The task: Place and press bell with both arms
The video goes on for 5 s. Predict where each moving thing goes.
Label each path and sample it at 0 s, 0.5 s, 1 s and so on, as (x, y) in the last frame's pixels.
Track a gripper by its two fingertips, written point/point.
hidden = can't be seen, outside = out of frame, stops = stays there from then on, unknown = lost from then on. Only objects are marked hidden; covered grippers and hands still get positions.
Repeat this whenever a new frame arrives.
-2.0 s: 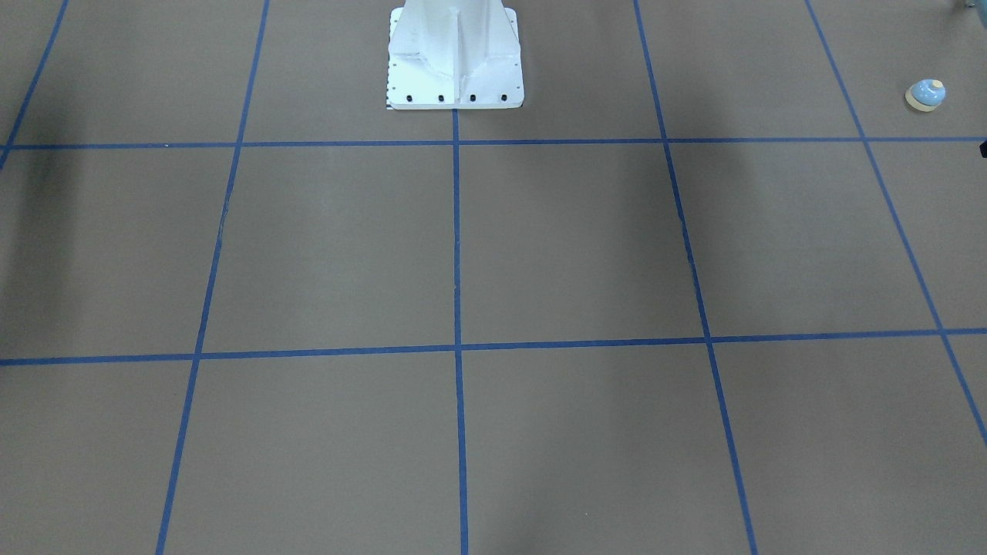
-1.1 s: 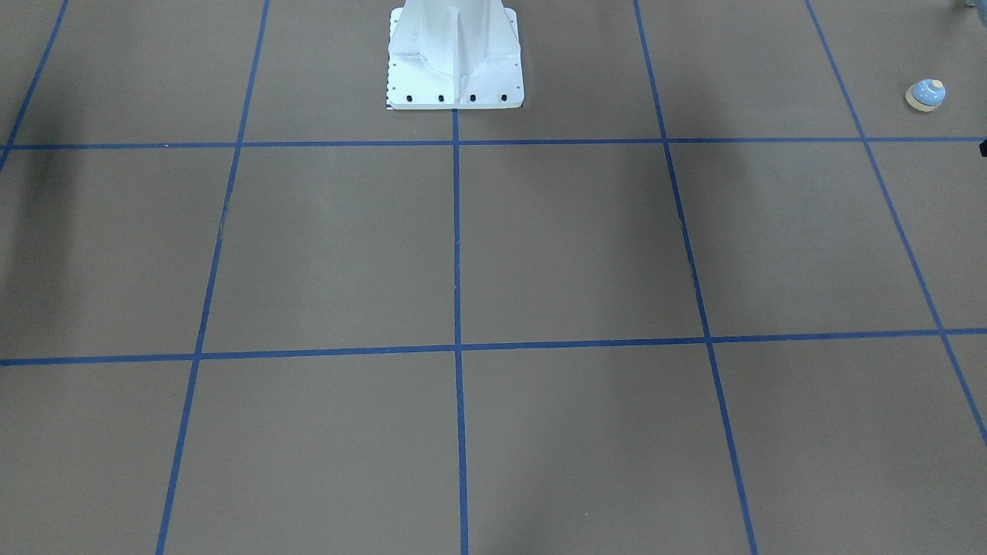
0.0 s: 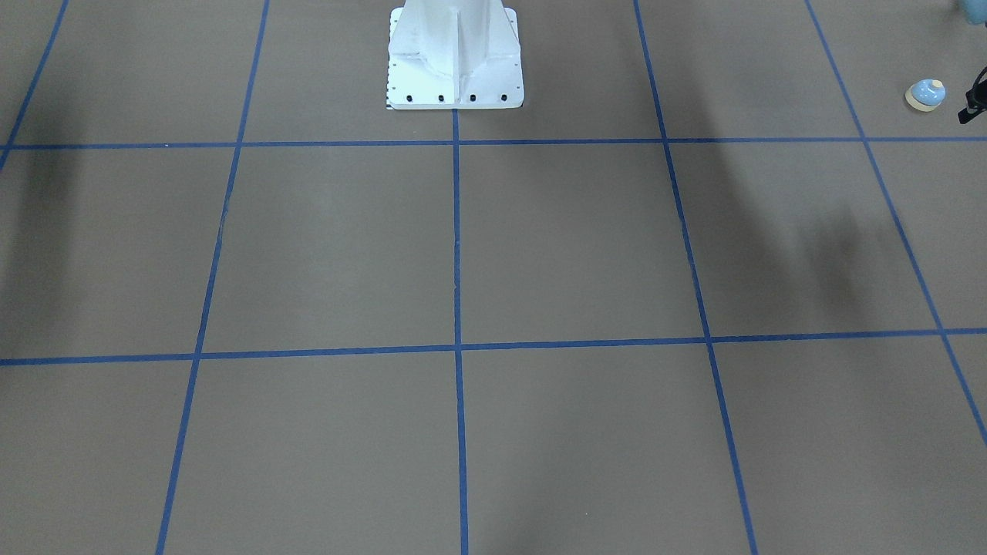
robot's left gripper: outside/(962, 117) outside/(948, 93) (972, 86)/(933, 83) (958, 82)/(922, 79) (951, 84)/(918, 81) (954, 98)/(920, 97) (949, 98)/(914, 99) (947, 98)/(911, 98) (948, 97)/(912, 97) (948, 96)/(913, 97) (940, 97)/(914, 98)

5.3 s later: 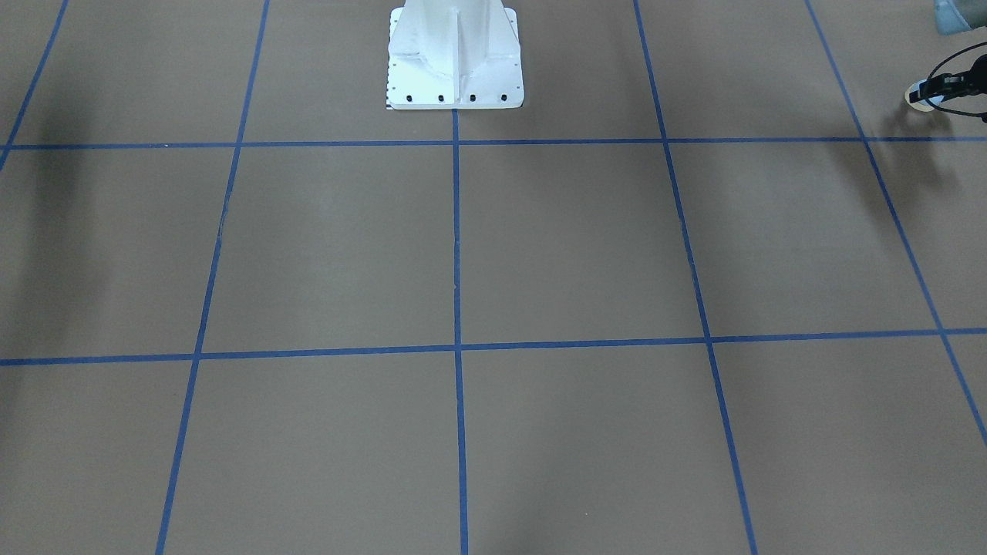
small blue bell: (925, 96) (906, 104) (877, 142) (746, 185) hidden hidden hidden hidden hidden (456, 267) (456, 267)
robot's left gripper: (937, 101)/(911, 99) (920, 110)/(896, 105) (897, 146)/(868, 144) (773, 189)/(740, 191) (601, 231)/(563, 235) (505, 250)/(467, 253) (477, 262)/(441, 265) (477, 264)/(438, 267) (486, 269)/(434, 275) (566, 256)/(513, 264) (679, 233)/(631, 239)
robot's right gripper: outside outside outside outside outside outside outside outside (107, 247)/(39, 266) (320, 246)/(259, 254) (437, 257)/(409, 257)

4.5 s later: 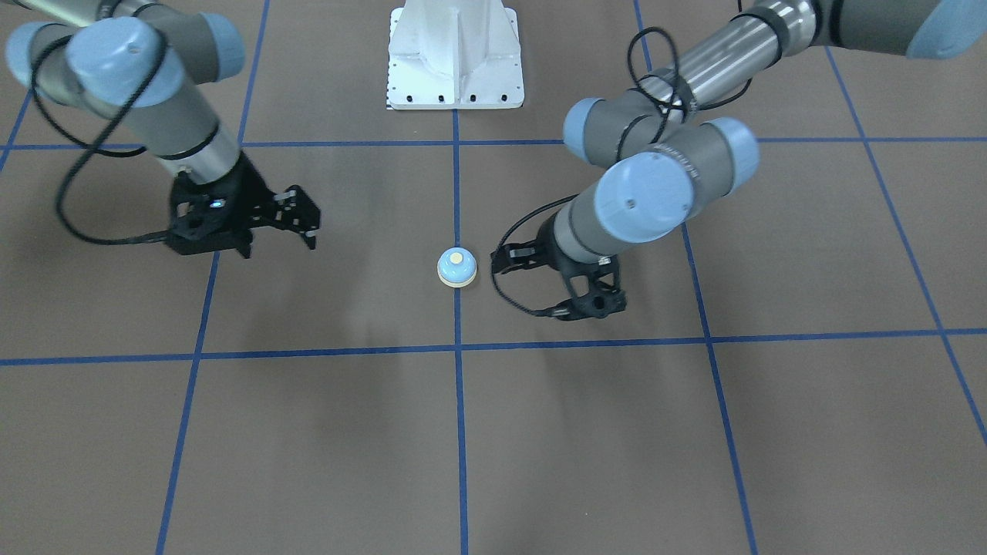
robot's left gripper: (559, 258)/(506, 266) (676, 234)/(628, 239) (694, 228)/(646, 233) (695, 225)/(648, 230) (695, 224)/(648, 229) (695, 224)/(647, 228) (694, 223)/(646, 228) (693, 222)/(645, 227) (692, 222)/(645, 226) (692, 221)/(644, 226) (723, 217)/(676, 217)
robot's right gripper: (311, 247)/(250, 256) (434, 256)/(404, 256) (443, 258)/(443, 258) (449, 252)/(449, 252) (450, 253)/(450, 253) (449, 249)/(449, 249) (449, 254)/(449, 254) (453, 258)/(453, 258) (452, 262)/(452, 262) (440, 263)/(440, 263) (292, 254)/(292, 254)

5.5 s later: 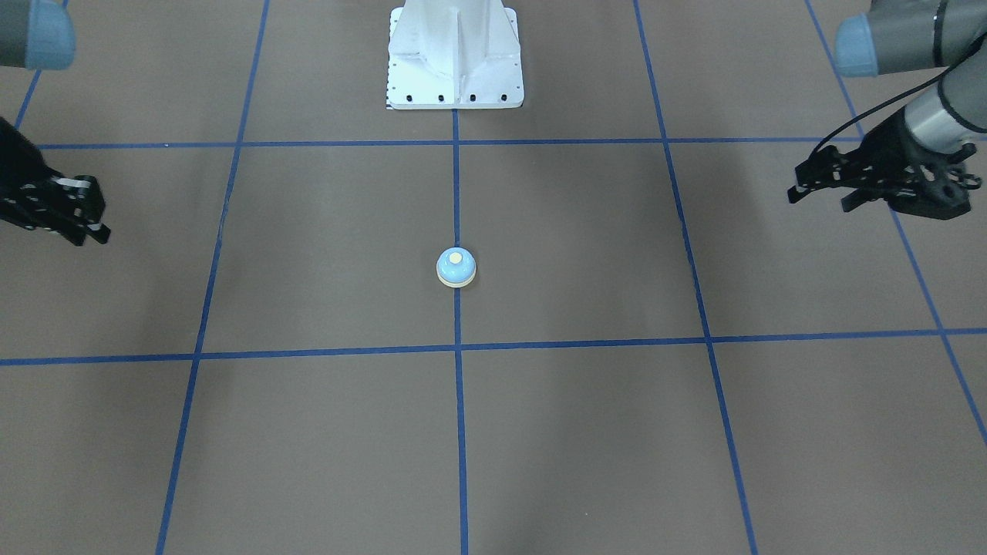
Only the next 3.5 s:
robot's left gripper: (840, 208)/(790, 199) outside/(932, 172) outside outside outside outside stops
robot's right gripper: (101, 240)/(83, 242) outside outside outside outside outside stops

